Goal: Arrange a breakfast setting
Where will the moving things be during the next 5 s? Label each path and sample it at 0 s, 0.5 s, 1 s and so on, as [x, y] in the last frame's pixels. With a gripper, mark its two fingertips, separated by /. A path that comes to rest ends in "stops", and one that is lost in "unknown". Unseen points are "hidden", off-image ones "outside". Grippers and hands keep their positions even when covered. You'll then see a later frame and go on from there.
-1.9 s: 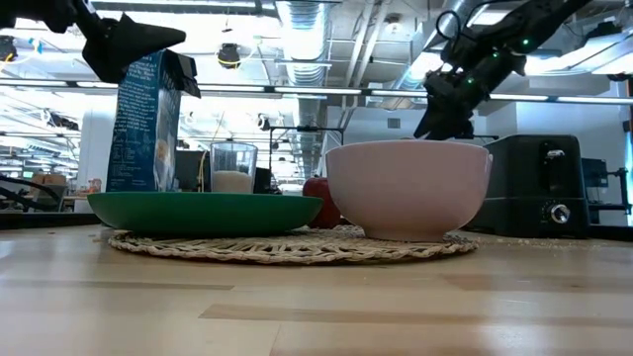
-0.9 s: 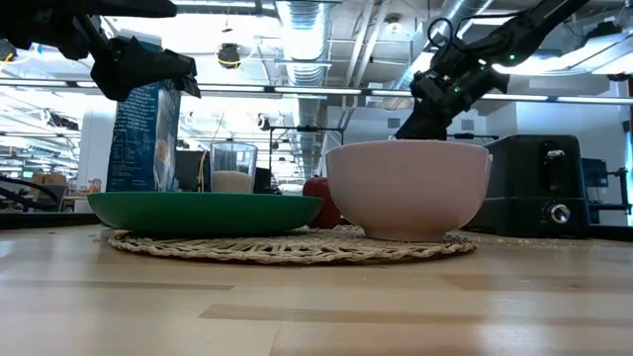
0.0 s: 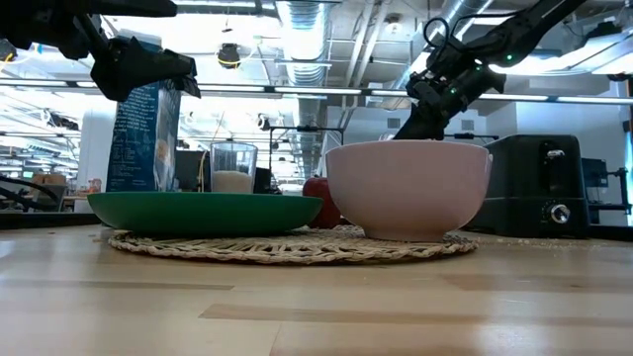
robot's left gripper: [191, 66]/[176, 14] [191, 66]/[176, 14] [191, 68]/[175, 19] [191, 69]/[175, 22] [190, 72]/[174, 29] [190, 72]/[174, 29] [190, 72]/[174, 28] [191, 71]/[175, 28] [197, 77]/[188, 38] stops
robot's right gripper: [392, 142]/[393, 144] [392, 137]/[396, 144] [386, 133]/[388, 140] [374, 138]/[379, 138] [377, 139]/[384, 136] [379, 139]/[383, 137] [382, 138]/[384, 137] [385, 120]/[387, 120] [393, 134]/[400, 140] [385, 141]/[392, 145] [373, 151]/[380, 154]

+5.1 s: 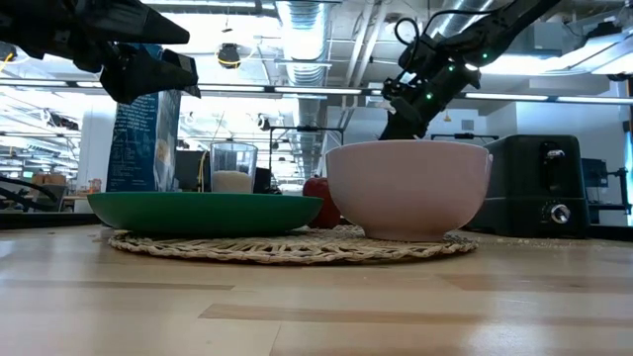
metal spoon with green and white handle: hidden hidden [399, 146] [415, 107] [418, 58] [395, 6] hidden hidden hidden [268, 5] [185, 30]
robot's left gripper: [198, 77]/[189, 41] [198, 77]/[189, 41] [198, 77]/[189, 41] [198, 77]/[189, 40] [197, 75]/[182, 28] [225, 19]/outside [315, 8]/outside outside outside outside [203, 35]/[201, 28]
robot's right gripper: [373, 150]/[380, 154] [375, 152]/[379, 154] [376, 130]/[381, 133] [396, 73]/[400, 78] [407, 14]/[406, 27] outside outside outside outside outside outside

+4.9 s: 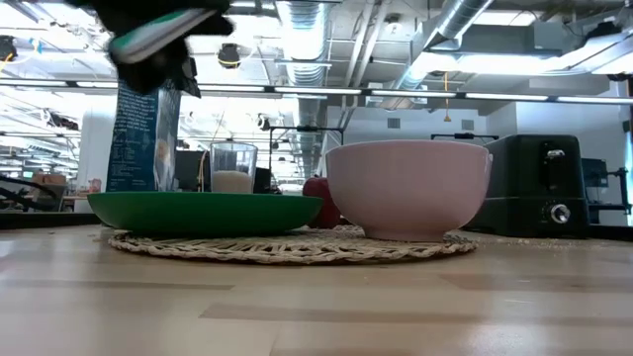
metal spoon with green and white handle: [203, 15] [114, 92] [51, 150] [55, 180] [55, 200] [54, 220] [54, 222] [49, 233] stops
robot's left gripper: [235, 18]/[234, 10] [55, 125]/[54, 120] outside [22, 200]/[25, 197] [27, 220]/[32, 218] [50, 238]/[55, 234] [46, 241]/[53, 237] [41, 244]/[62, 230] [7, 203]/[22, 193] outside outside

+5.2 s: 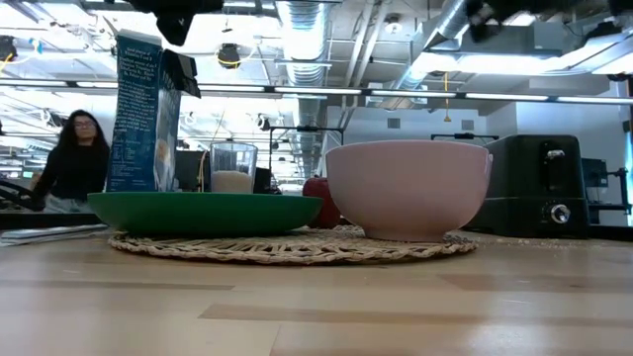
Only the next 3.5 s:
robot's left gripper: [222, 2]/[222, 2] [205, 48]/[205, 48] [175, 53]/[175, 53] [156, 73]/[156, 73] [159, 80]/[159, 80] stops
robot's right gripper: outside [518, 13]/[512, 19] [522, 49]/[520, 51] [515, 81]/[513, 82] [516, 93]/[512, 96] stops

